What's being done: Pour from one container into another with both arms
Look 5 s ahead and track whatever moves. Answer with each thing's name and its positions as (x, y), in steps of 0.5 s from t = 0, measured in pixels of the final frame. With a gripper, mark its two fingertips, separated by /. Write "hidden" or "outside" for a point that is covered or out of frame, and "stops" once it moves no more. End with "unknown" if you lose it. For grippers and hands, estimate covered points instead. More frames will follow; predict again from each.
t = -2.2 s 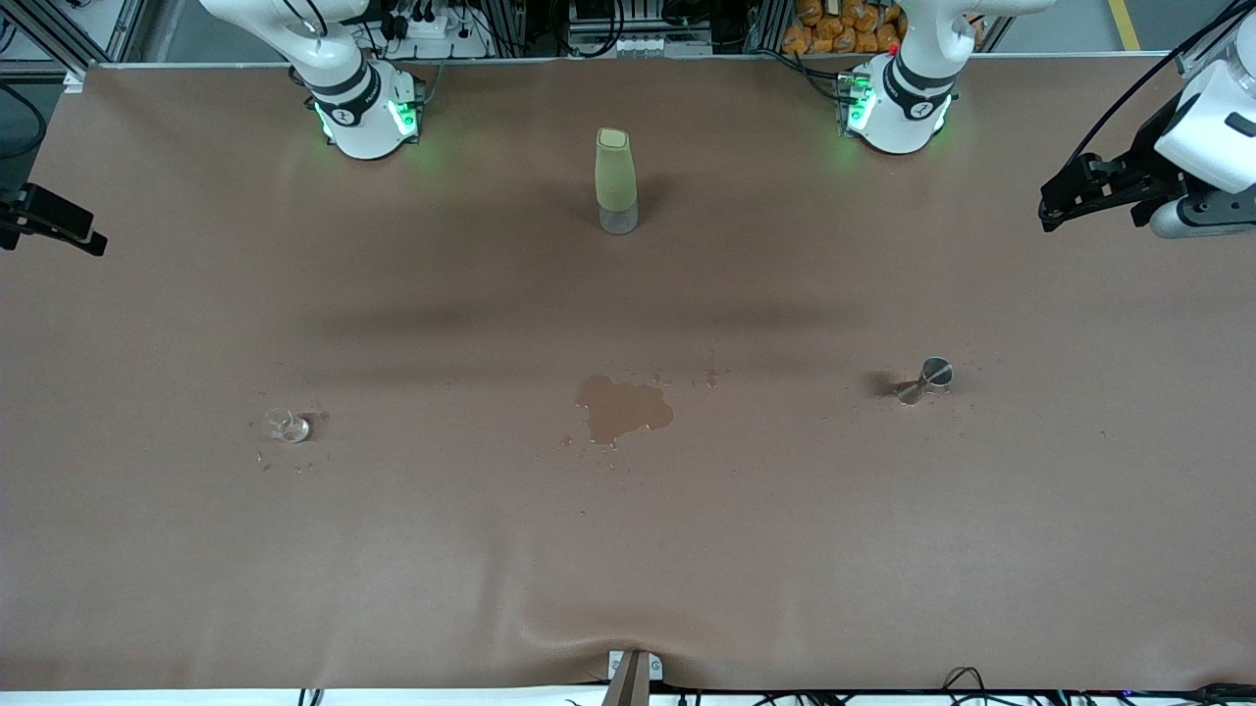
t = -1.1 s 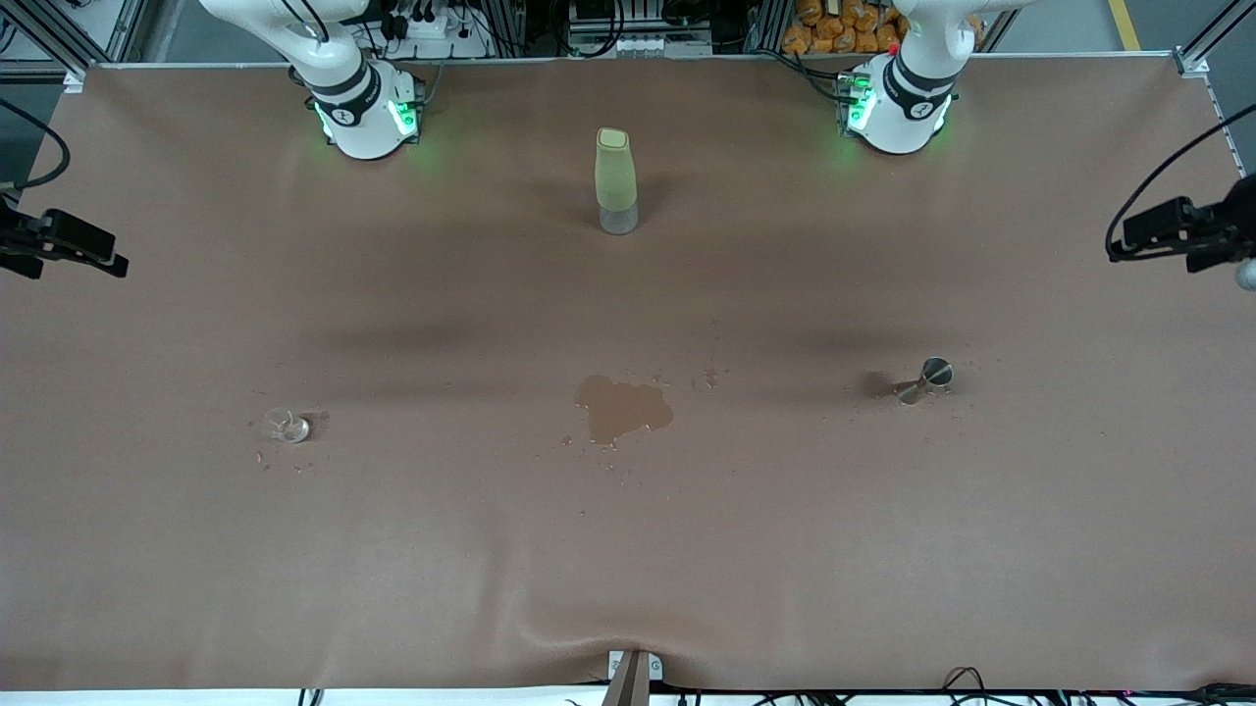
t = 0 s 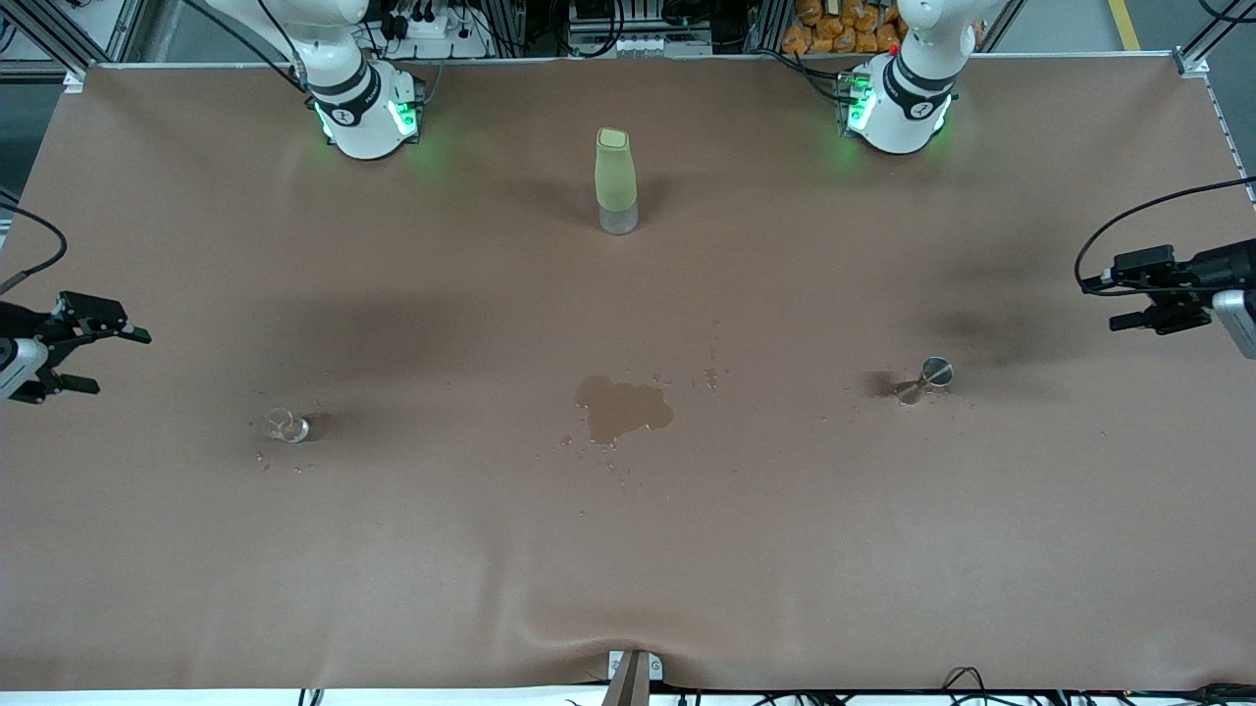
robot's left gripper: (1084, 291)/(1110, 325) (1039, 291)/(1055, 333) (1000, 304)/(1008, 354) (979, 331)/(985, 380) (960, 344)/(965, 386) (939, 351)/(943, 391) (932, 360)/(937, 396) (923, 363)/(930, 399) (921, 363)/(927, 398) stops
robot's right gripper: (102, 387)/(149, 339) (141, 417)/(163, 360) (180, 430)/(195, 372) (230, 440)/(245, 387) (258, 448)/(276, 398) (276, 453)/(295, 404) (293, 459)/(312, 409) (310, 458)/(326, 409) (315, 455)/(329, 413) (325, 441)/(329, 428) (326, 439)/(328, 431)

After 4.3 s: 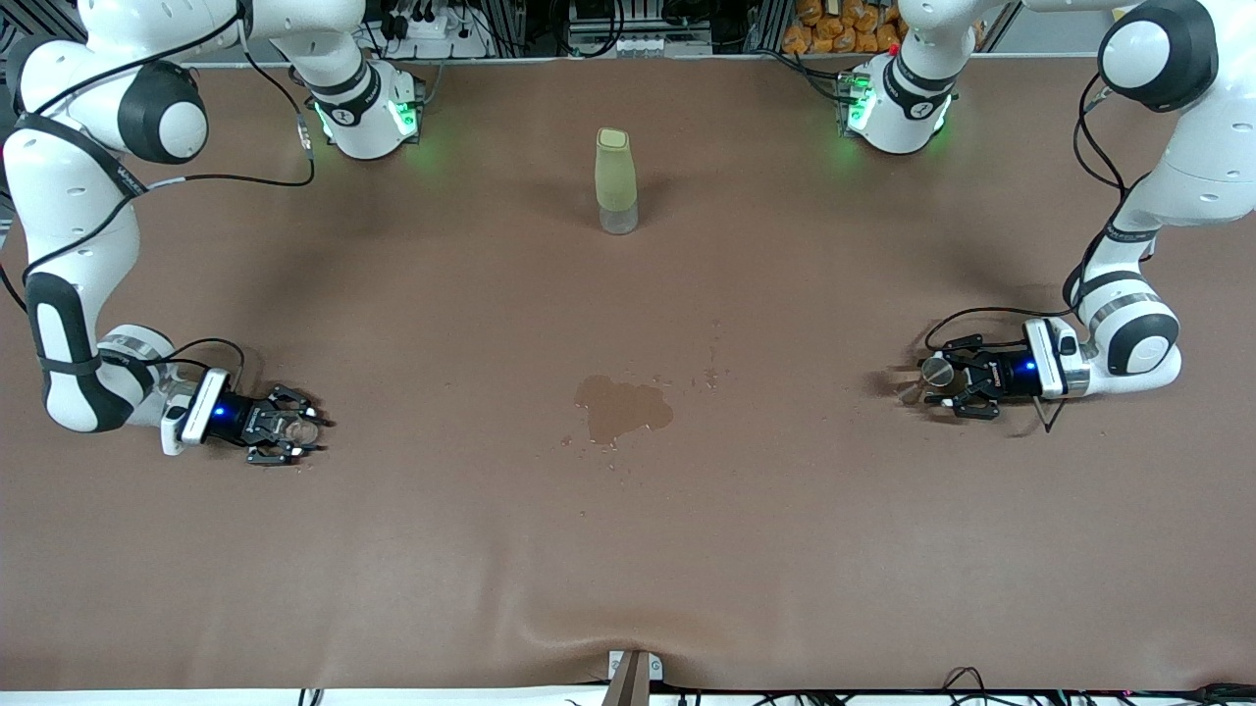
small clear glass cup: (302, 431) (303, 433) (304, 434) (304, 435) (324, 440) (334, 443) (346, 447) (349, 450) (372, 447) (437, 437) (516, 424)
metal jigger: (926, 380) (926, 380) (926, 380) (926, 380) (926, 380) (926, 380) (919, 391) (821, 402) (723, 416) (665, 428) (640, 434)
robot's left gripper: (919, 365)/(926, 399) (915, 367)/(921, 399) (913, 369)/(919, 399) (913, 372)/(918, 400) (911, 374)/(916, 398) (909, 380)/(911, 391) (905, 392)/(907, 403) (811, 402)/(811, 414) (709, 420)/(709, 432) (638, 432)/(640, 445) (611, 437)/(613, 451)
robot's right gripper: (322, 446)/(330, 423) (326, 439)/(329, 431) (326, 439)/(329, 431) (336, 443)/(338, 434) (362, 447)/(363, 438) (375, 446)/(375, 436) (391, 448)/(391, 438) (395, 454)/(396, 444) (415, 452)/(415, 441) (496, 444)/(497, 433) (584, 424)/(584, 413)

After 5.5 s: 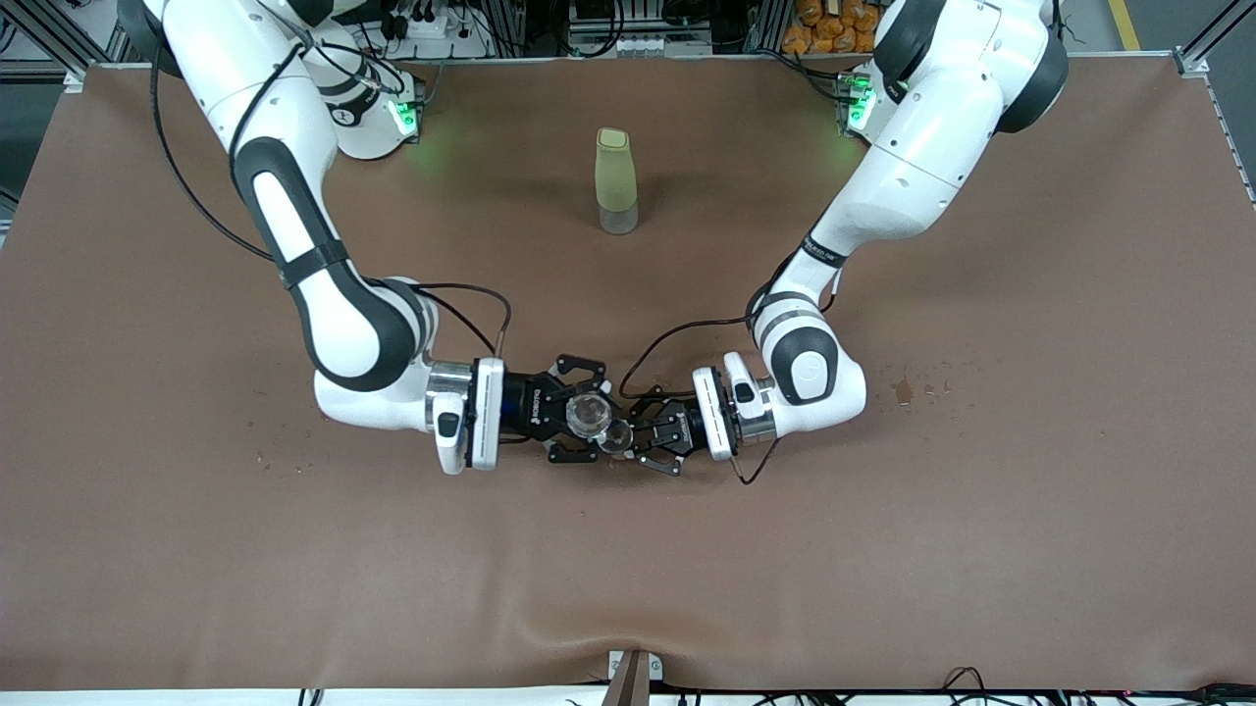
small clear glass cup: (589, 412) (596, 403) (602, 387) (608, 375) (608, 375) (608, 376) (607, 380) (607, 384) (606, 387) stops
robot's right gripper: (641, 414)/(642, 403) (649, 400)/(650, 389) (653, 380)/(654, 370) (658, 365)/(660, 356) (661, 361)/(663, 353) (660, 359)/(662, 352) (661, 362)/(663, 355) (659, 366)/(661, 360) stops

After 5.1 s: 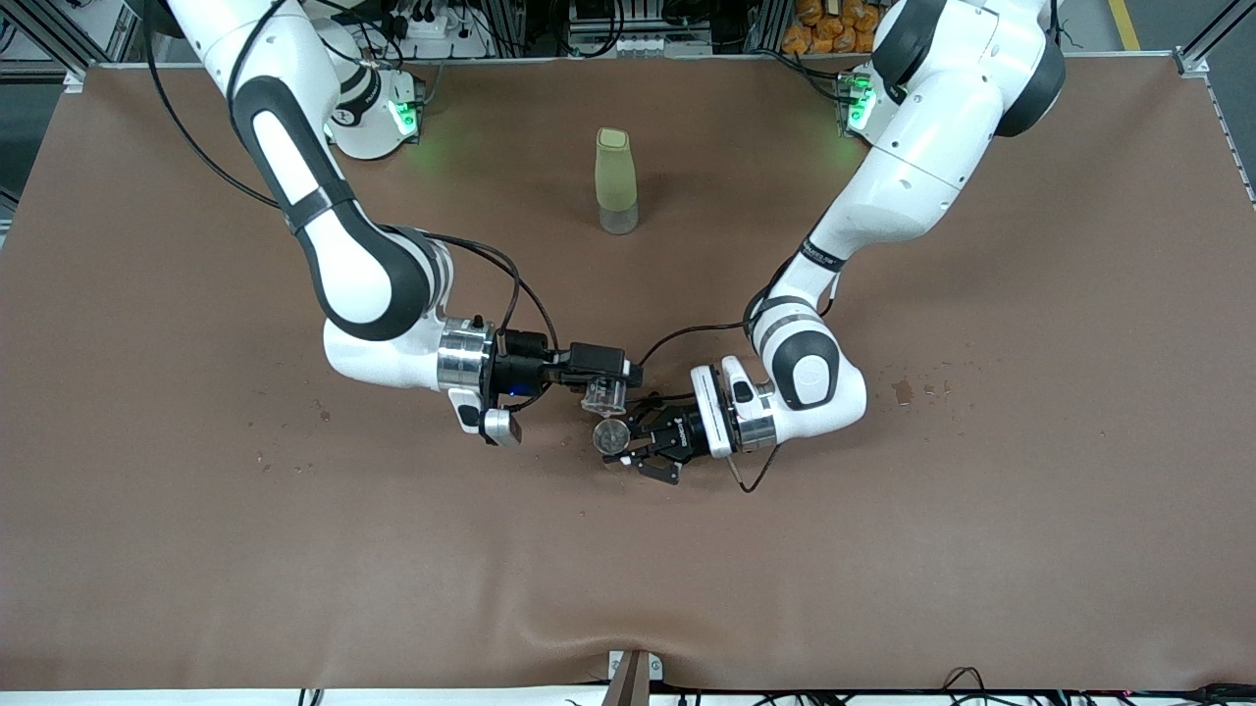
small clear glass cup: (605, 396) (605, 402) (605, 405) (605, 407) (605, 407) (605, 405) (606, 404) (622, 398) (615, 405) (561, 433) (491, 464)
metal jigger: (612, 443) (612, 443) (611, 442) (611, 442) (615, 444) (621, 447) (631, 452) (685, 464) (754, 457) (835, 442) (914, 414)
robot's left gripper: (599, 446)/(601, 459) (599, 445)/(601, 458) (599, 444)/(601, 457) (598, 443)/(601, 456) (599, 444)/(601, 457) (601, 446)/(604, 459) (616, 454)/(618, 467) (665, 467)/(668, 480) (739, 455)/(741, 468) (819, 441)/(820, 454) (907, 409)/(908, 421)
robot's right gripper: (662, 375)/(663, 372) (663, 379)/(664, 378) (662, 383)/(663, 383) (663, 387)/(663, 388) (663, 392)/(662, 393) (663, 392)/(662, 394) (663, 392)/(662, 394) (681, 379)/(680, 380) (676, 383)/(677, 381) (614, 419)/(616, 415) (552, 455)/(555, 449)

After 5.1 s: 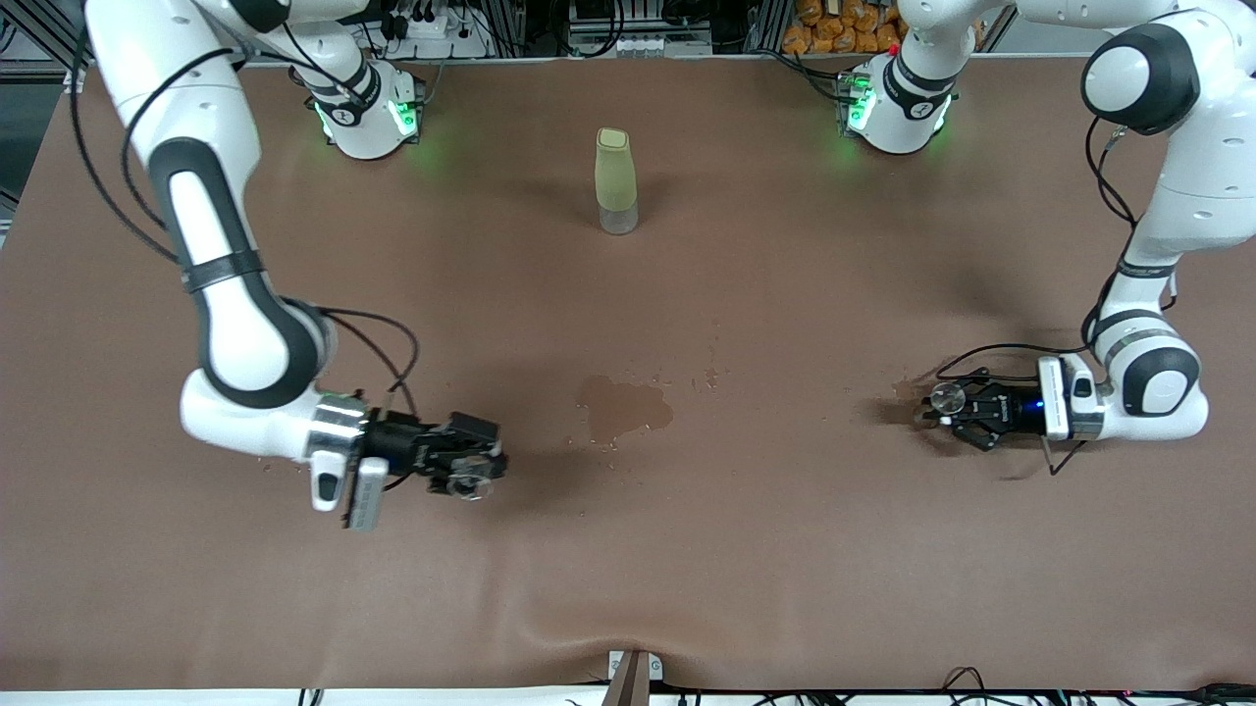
small clear glass cup: (471, 473) (406, 461) (341, 450) (282, 438) (275, 428) (241, 416) (257, 419) (276, 423) (286, 424) stops
metal jigger: (936, 406) (942, 396) (948, 386) (954, 377) stops
robot's left gripper: (922, 403)/(923, 415) (937, 389)/(937, 400) (934, 378)/(934, 390) (936, 367)/(936, 391) (991, 352)/(991, 403) (1052, 354)/(1054, 405) (1049, 366)/(1050, 413) (1061, 378)/(1066, 425) (1087, 367)/(1116, 408) (1025, 357)/(1081, 380) (1001, 345)/(1070, 355)
robot's right gripper: (521, 468)/(524, 462) (437, 471)/(438, 463) (352, 454)/(353, 446) (324, 440)/(325, 431) (314, 433)/(315, 425) (279, 424)/(280, 416) (293, 431)/(296, 423) (315, 436)/(317, 428) (322, 437)/(324, 429) (318, 446)/(325, 420) (298, 461)/(312, 410)

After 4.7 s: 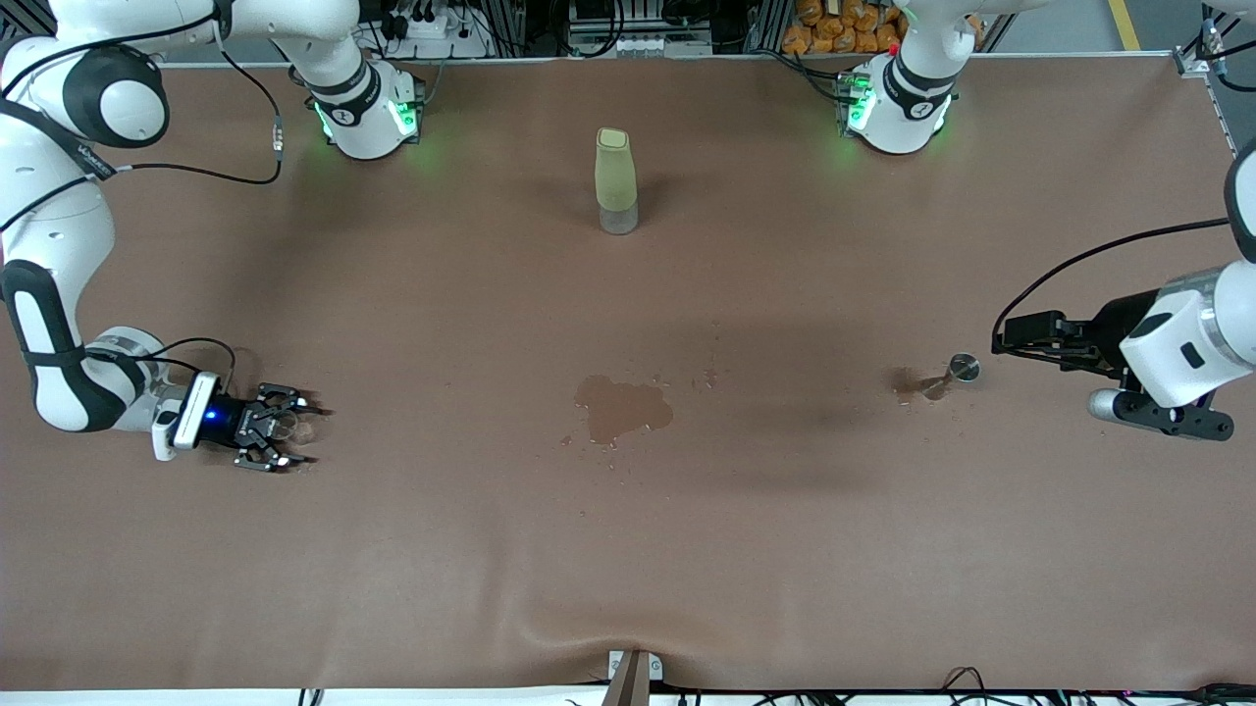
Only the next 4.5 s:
robot's left gripper: (997, 347)/(1060, 363) (1008, 332)/(1081, 339) (1010, 292)/(1085, 290) (1045, 258)/(1121, 260) (1054, 231)/(1133, 228) (1057, 225)/(1134, 213) (1055, 228)/(1132, 217) stops
robot's right gripper: (310, 455)/(322, 412) (280, 465)/(295, 412) (241, 466)/(255, 408) (215, 473)/(228, 410) (189, 446)/(214, 380) (154, 375)/(197, 314) (69, 347)/(125, 296) (80, 313)/(144, 279) (53, 270)/(126, 263) (72, 251)/(147, 253)

